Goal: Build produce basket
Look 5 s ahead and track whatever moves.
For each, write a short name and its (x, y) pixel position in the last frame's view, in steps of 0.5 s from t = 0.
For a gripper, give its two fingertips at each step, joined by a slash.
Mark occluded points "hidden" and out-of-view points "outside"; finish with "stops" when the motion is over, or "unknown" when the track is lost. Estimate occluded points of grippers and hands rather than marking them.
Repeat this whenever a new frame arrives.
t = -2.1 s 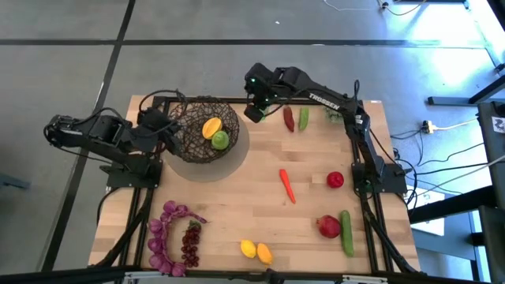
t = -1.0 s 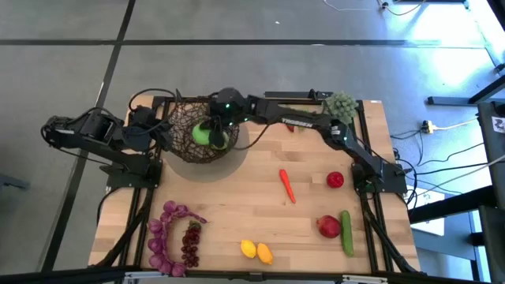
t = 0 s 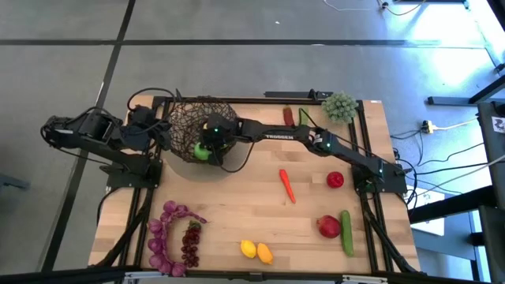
robot's left gripper: (170, 122)/(174, 124) (170, 122)/(174, 124) (170, 122)/(174, 124) (172, 129)/(175, 132) (173, 131)/(176, 134) stops
robot's right gripper: (201, 147)/(201, 147) (201, 149)/(201, 146) (200, 148)/(200, 143) (203, 140)/(203, 135) (224, 121)/(225, 116) (265, 142)/(265, 136) (287, 159)/(287, 154) (312, 177)/(314, 173) (305, 192)/(306, 188) (298, 195)/(299, 191) (298, 193)/(298, 190)

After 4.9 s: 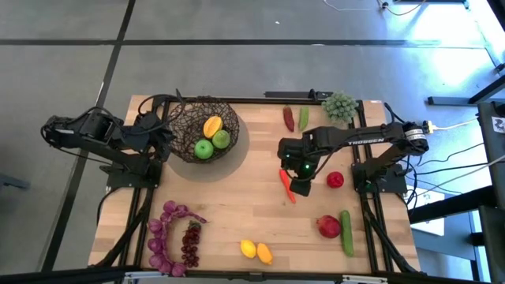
robot's left gripper: (175, 133)/(177, 137) (175, 133)/(177, 137) (175, 138)/(178, 143) (176, 144)/(177, 149) stops
robot's right gripper: (298, 192)/(298, 191) (297, 194)/(299, 188) (305, 196)/(305, 188) (305, 197)/(305, 189) (305, 197)/(305, 189) (302, 197)/(302, 189) (295, 197)/(295, 189) (294, 186)/(297, 178) (297, 188)/(302, 173) (304, 179)/(306, 162) (322, 177)/(325, 161)

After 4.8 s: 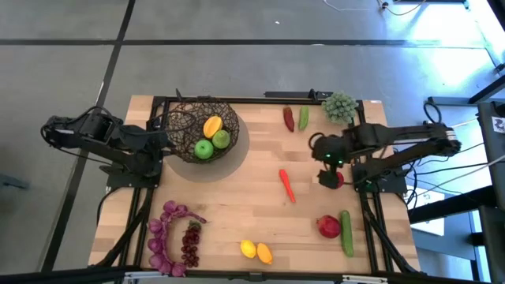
red apple: (335, 180) hidden hidden (335, 180) (335, 180) (335, 180) (335, 180) (335, 180) (335, 180) (330, 177) (325, 173)
robot's right gripper: (318, 177)/(322, 161) (320, 178)/(323, 162) (304, 174)/(310, 161) (321, 173)/(335, 165) (325, 181)/(338, 171) (330, 190)/(337, 176) (333, 188)/(340, 174) (332, 187)/(338, 173) (333, 190)/(340, 176) (328, 188)/(336, 175) (323, 184)/(330, 174)

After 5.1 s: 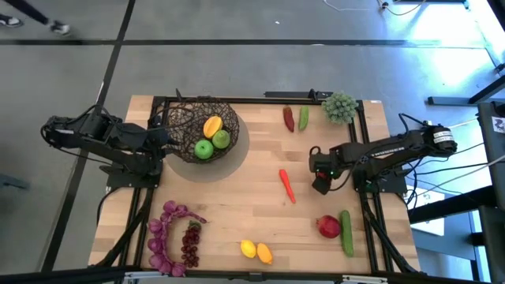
red apple: (324, 173) (308, 157) (278, 129) (236, 110) (212, 113) (202, 125) (197, 129) stops
robot's left gripper: (181, 145)/(181, 150) (181, 143)/(181, 149) (180, 137)/(182, 142) (177, 136)/(180, 139) stops
robot's right gripper: (321, 183)/(328, 173) (308, 172)/(316, 163) (273, 132)/(281, 121) (233, 117)/(237, 104) (199, 119)/(202, 106) (196, 135)/(197, 123) stops

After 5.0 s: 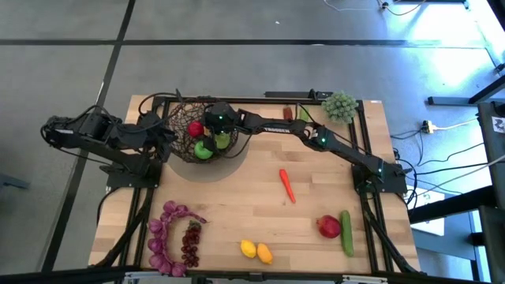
red apple: (196, 129) (196, 129) (196, 129) (193, 136) (190, 140) stops
robot's left gripper: (177, 133)/(180, 137) (177, 133)/(180, 137) (177, 133)/(180, 137) (177, 133)/(180, 137) (177, 133)/(180, 137) (177, 133)/(180, 137) (177, 133)/(180, 137) (177, 133)/(180, 137) (177, 133)/(180, 137) (180, 132)/(183, 136) (187, 131)/(189, 136)
robot's right gripper: (195, 136)/(197, 123) (195, 136)/(198, 123) (195, 136)/(199, 123) (193, 137)/(195, 122) (193, 131)/(199, 121) (202, 141)/(201, 135) (206, 140)/(207, 130) (242, 146)/(242, 129) (264, 152)/(266, 135) (277, 157)/(285, 139) (313, 185)/(320, 165)

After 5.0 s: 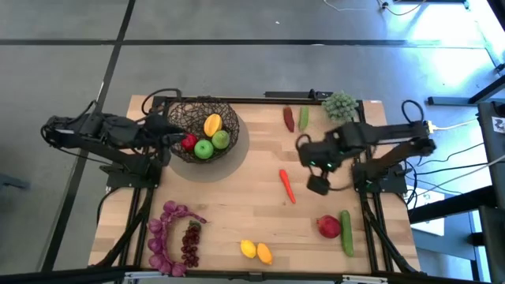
robot's left gripper: (187, 131)/(189, 136) (199, 139)/(200, 144) (207, 146)/(208, 151) stops
robot's right gripper: (313, 185)/(320, 165) (336, 215)/(339, 196) (333, 227)/(334, 207) (328, 229)/(332, 211) (322, 234)/(327, 217) (318, 236)/(319, 216) (312, 233)/(316, 214) stops

